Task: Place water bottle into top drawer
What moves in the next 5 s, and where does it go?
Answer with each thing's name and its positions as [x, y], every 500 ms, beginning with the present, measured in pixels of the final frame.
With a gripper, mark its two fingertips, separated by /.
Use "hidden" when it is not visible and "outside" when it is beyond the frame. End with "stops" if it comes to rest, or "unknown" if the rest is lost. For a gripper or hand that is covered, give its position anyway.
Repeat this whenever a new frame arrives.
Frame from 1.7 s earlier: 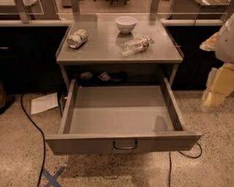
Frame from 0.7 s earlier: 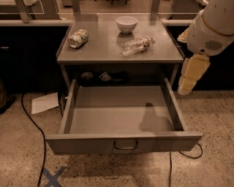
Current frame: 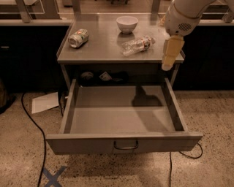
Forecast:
robot gripper with yellow fingers: [166, 68]/[164, 58] [167, 64]/[165, 53] [159, 61]/[157, 49] [147, 58]/[146, 47] [136, 56]/[134, 44] [135, 56]/[133, 44] [134, 56]/[132, 44] [137, 57]/[135, 45] [134, 60]/[133, 48] [131, 62]/[130, 50] [132, 60]/[131, 48]

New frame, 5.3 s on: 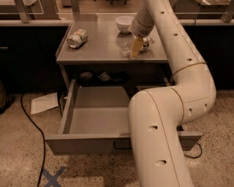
clear plastic water bottle: [136, 46] [136, 46] [136, 46] [136, 46] [137, 47] [137, 46] [134, 44] [130, 41] [128, 41] [125, 52] [122, 63]
robot gripper with yellow fingers: [133, 58]/[131, 47] [132, 58]/[131, 48] [134, 62]/[132, 49] [133, 61]/[131, 49] [131, 58]/[129, 48] [129, 55]/[127, 46] [127, 51]/[125, 42] [123, 48]/[121, 37] [122, 47]/[120, 35] [118, 58]/[117, 45] [115, 69]/[114, 55]

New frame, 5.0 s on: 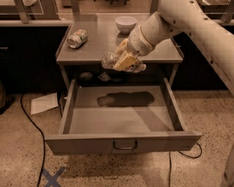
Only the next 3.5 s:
clear plastic water bottle: [122, 63] [124, 73] [127, 86] [129, 96] [130, 106] [132, 114] [133, 118] [133, 118]
robot gripper with yellow fingers: [115, 69]/[114, 55] [117, 78]/[116, 65] [120, 92]/[119, 79] [122, 101]/[121, 89] [124, 110]/[124, 98] [125, 118]/[125, 106] [125, 122]/[126, 110] [125, 122]/[125, 110]

